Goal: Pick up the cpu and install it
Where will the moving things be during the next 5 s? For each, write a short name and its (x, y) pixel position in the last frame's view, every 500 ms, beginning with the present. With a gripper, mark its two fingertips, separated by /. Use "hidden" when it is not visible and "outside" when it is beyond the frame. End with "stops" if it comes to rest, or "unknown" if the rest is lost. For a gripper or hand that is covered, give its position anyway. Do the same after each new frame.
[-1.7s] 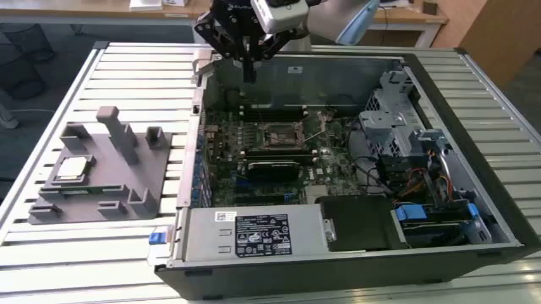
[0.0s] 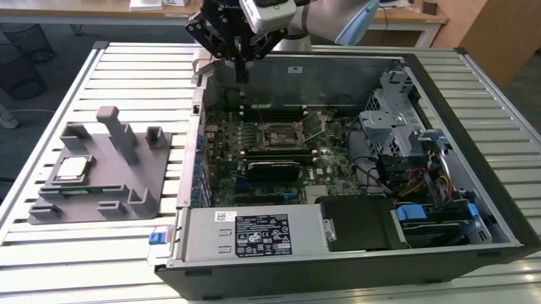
gripper: (242, 86)/(242, 86) (239, 87)/(238, 87) (235, 87)/(235, 87) (233, 87)/(232, 87) (230, 88)/(230, 88) (227, 88)/(227, 88) (224, 88)/(224, 88) (221, 89)/(220, 89) (218, 89)/(217, 89) (214, 89)/(214, 89) (210, 89)/(209, 89)

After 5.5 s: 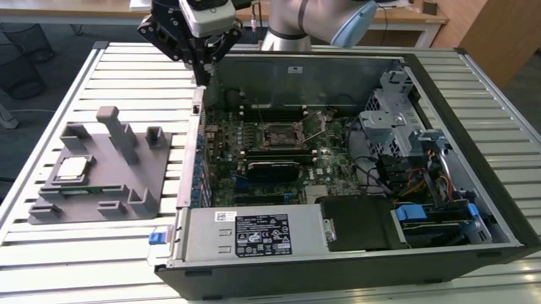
gripper: (205, 89)/(205, 89) (200, 89)/(200, 89) (195, 90)/(195, 90) (190, 90)/(190, 90) (186, 90)/(185, 90) (181, 90)/(181, 90) (177, 90)/(176, 90) (172, 90)/(172, 90) (168, 91)/(167, 91) (163, 91)/(163, 91) (160, 91)/(159, 91)

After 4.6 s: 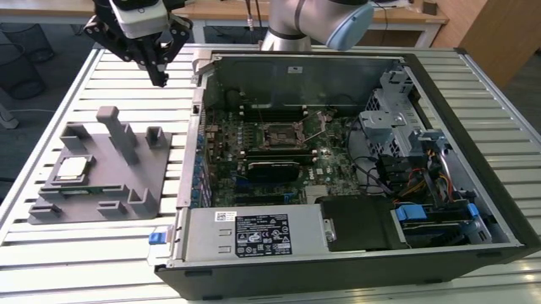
gripper: (163, 91)/(162, 91) (159, 91)/(158, 91) (155, 91)/(154, 91) (149, 91)/(149, 91) (144, 91)/(144, 91) (140, 92)/(139, 92) (135, 92)/(135, 92) (130, 92)/(130, 92) (126, 92)/(125, 92) (121, 92)/(120, 92) (116, 92)/(115, 92)

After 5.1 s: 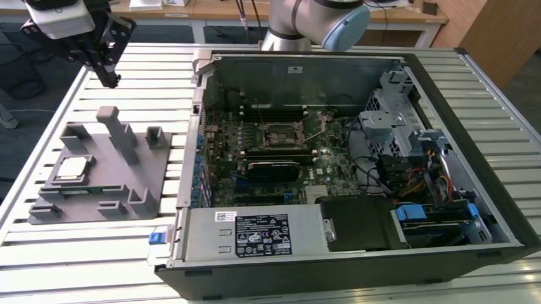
gripper: (115, 92)/(114, 92) (111, 93)/(110, 93) (106, 93)/(106, 93) (99, 93)/(99, 93) (92, 94)/(92, 94) (82, 95)/(82, 95) (71, 96)/(70, 96) (60, 98)/(59, 98) (50, 99)/(49, 99) (40, 100)/(40, 100) (32, 100)/(31, 100)

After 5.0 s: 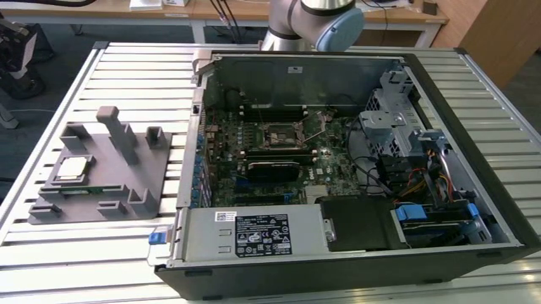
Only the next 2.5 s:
gripper: (32, 100)/(31, 100) (24, 100)/(24, 100) (18, 100)/(17, 100) (13, 101)/(13, 101) stops

